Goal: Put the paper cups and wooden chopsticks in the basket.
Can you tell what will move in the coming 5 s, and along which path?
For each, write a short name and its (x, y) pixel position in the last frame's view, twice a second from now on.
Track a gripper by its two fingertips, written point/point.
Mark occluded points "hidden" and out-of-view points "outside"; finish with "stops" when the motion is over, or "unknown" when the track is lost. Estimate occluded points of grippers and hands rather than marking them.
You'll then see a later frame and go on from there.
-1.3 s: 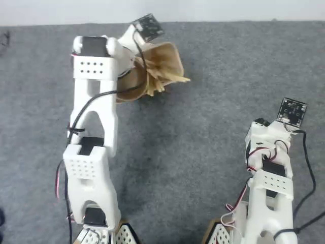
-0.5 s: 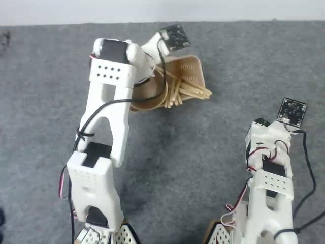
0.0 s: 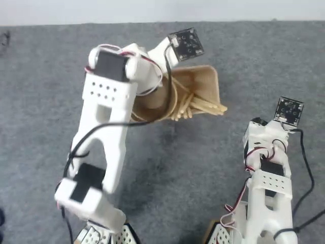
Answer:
beige perforated basket: (175, 95) (179, 100) (182, 106) (184, 109) stops
stack of brown paper cups: (155, 99) (162, 102) (168, 105) (171, 106) (165, 101) (167, 104) stops
bundle of wooden chopsticks: (191, 101) (197, 100) (202, 98) (205, 96) (199, 90) (200, 95) stops
left gripper: (146, 84)/(149, 89) (151, 89)/(155, 94) (156, 94)/(161, 99) (155, 93)/(166, 97) (126, 65)/(167, 65) (89, 45)/(145, 43) (11, 99)/(68, 90) (54, 142)/(101, 131) (78, 155)/(114, 147) (87, 161)/(119, 154) (94, 164)/(122, 157)
right gripper: (253, 120)/(259, 118) (253, 120)/(259, 118) (253, 120)/(259, 118) (253, 120)/(259, 118) (253, 120)/(259, 118) (253, 120)/(259, 118) (253, 120)/(259, 118) (239, 123)/(245, 121) (238, 134)/(245, 132) (237, 152)/(242, 150) (238, 164)/(244, 162)

